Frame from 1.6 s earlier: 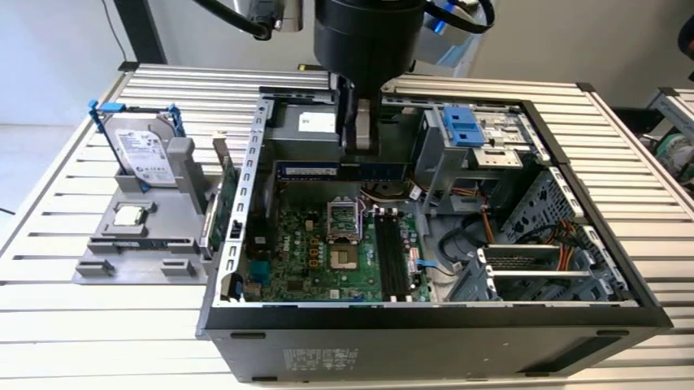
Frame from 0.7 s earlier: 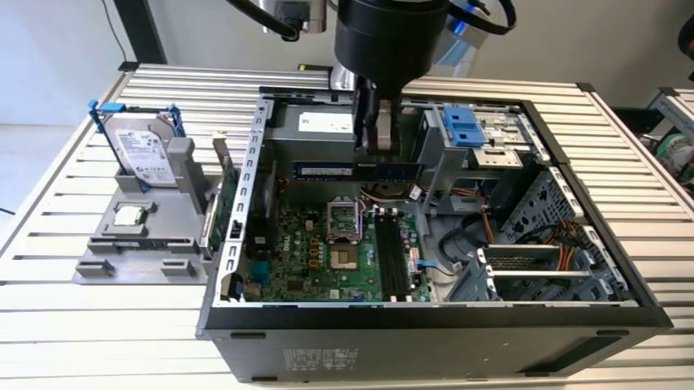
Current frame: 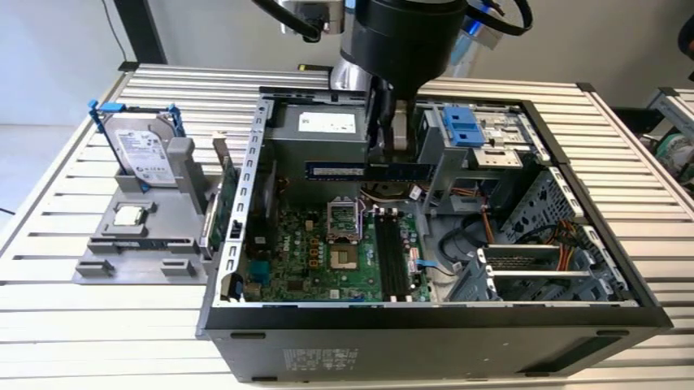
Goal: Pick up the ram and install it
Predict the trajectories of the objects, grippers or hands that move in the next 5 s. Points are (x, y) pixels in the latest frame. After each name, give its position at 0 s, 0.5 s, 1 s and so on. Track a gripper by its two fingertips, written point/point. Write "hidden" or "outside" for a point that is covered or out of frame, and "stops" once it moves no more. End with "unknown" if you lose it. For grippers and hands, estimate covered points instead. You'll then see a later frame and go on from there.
blue RAM stick: (369, 171) (378, 172) (387, 172) (395, 172) (403, 172) (412, 173) (419, 173) (426, 173) (432, 172) (438, 172) (443, 172)
gripper: (374, 172)/(374, 172) (382, 172)/(382, 172) (390, 172)/(390, 172) (399, 172)/(399, 172) (408, 173)/(408, 173) (416, 173)/(416, 173) (424, 173)/(424, 173) (430, 173)/(430, 173) (436, 173)/(436, 173) (441, 173)/(441, 173) (447, 172)/(447, 172)

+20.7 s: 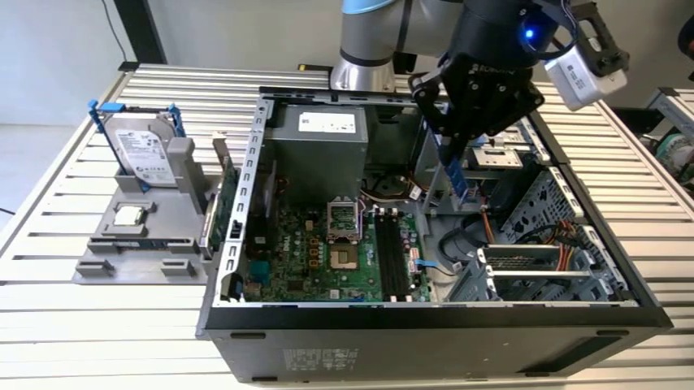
blue RAM stick: (452, 161) (451, 164) (450, 167) (449, 169) (448, 171) (448, 173) (447, 175) (446, 176) (445, 181) (443, 185) (442, 189)
gripper: (448, 158)/(448, 158) (447, 158)/(447, 158) (447, 158)/(447, 158) (448, 168)/(448, 168) (447, 168)/(447, 168) (447, 168)/(447, 168) (447, 169)/(447, 169) (445, 174)/(445, 174) (443, 179)/(443, 179) (442, 184)/(442, 184) (441, 187)/(441, 187)

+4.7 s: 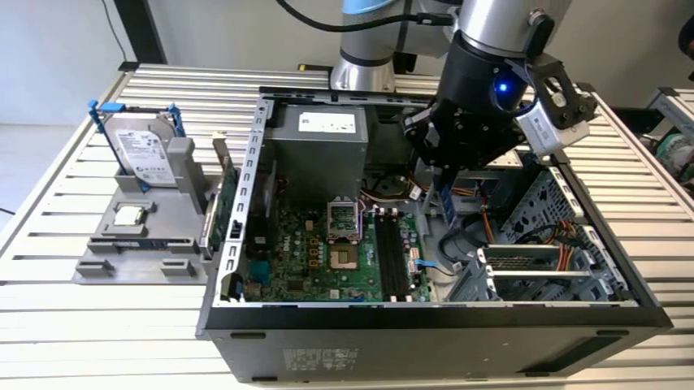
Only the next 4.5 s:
blue RAM stick: (442, 187) (441, 190) (440, 192) (440, 193) (439, 195) (438, 198) (435, 201) (432, 205) (429, 208) (425, 212)
gripper: (441, 185)/(441, 185) (440, 188)/(440, 188) (440, 190)/(440, 190) (440, 191)/(440, 191) (439, 193)/(439, 193) (437, 195)/(437, 195) (435, 197)/(435, 197) (430, 200)/(430, 200) (425, 205)/(425, 205) (424, 210)/(424, 210)

